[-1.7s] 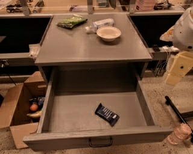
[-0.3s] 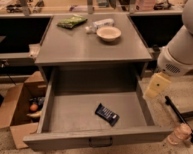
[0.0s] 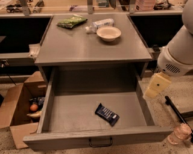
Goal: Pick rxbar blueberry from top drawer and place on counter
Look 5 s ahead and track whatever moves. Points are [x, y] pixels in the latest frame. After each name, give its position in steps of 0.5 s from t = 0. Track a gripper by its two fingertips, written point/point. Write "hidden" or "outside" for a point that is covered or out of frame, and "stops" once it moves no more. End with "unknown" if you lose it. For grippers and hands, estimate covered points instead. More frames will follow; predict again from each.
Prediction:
robot gripper with yellow fingers: [146, 99]/[146, 90] [139, 98]/[140, 90] [133, 97]/[134, 89] [129, 97]/[131, 89] [126, 100]/[128, 91] [117, 101]/[120, 93] [111, 104]/[115, 96] [108, 108]/[112, 101] [104, 116]/[109, 107] [102, 121]/[107, 112] [102, 124]/[107, 114]

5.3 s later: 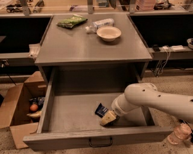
dark blue rxbar blueberry snack bar: [107, 115] [108, 113] [110, 107] [112, 102] [115, 94] [114, 83] [113, 73] [113, 57] [112, 56] [113, 41] [112, 38]
robot gripper with yellow fingers: [101, 124]/[107, 114] [104, 119]/[108, 111] [108, 111]/[111, 106] [111, 104]/[115, 100] [115, 96]/[119, 90] [114, 85]/[119, 79] [114, 75]/[118, 69] [115, 57]/[119, 51] [116, 51]/[119, 47] [118, 35]/[119, 32] [117, 32]/[118, 30]

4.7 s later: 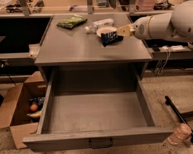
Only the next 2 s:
dark blue rxbar blueberry snack bar: [112, 38] [112, 37] [112, 37] [113, 41] [118, 53]
robot gripper with yellow fingers: [117, 32]/[118, 30] [117, 32]/[118, 29] [117, 32]/[118, 29] [114, 32]/[115, 29] [108, 31]/[109, 28]

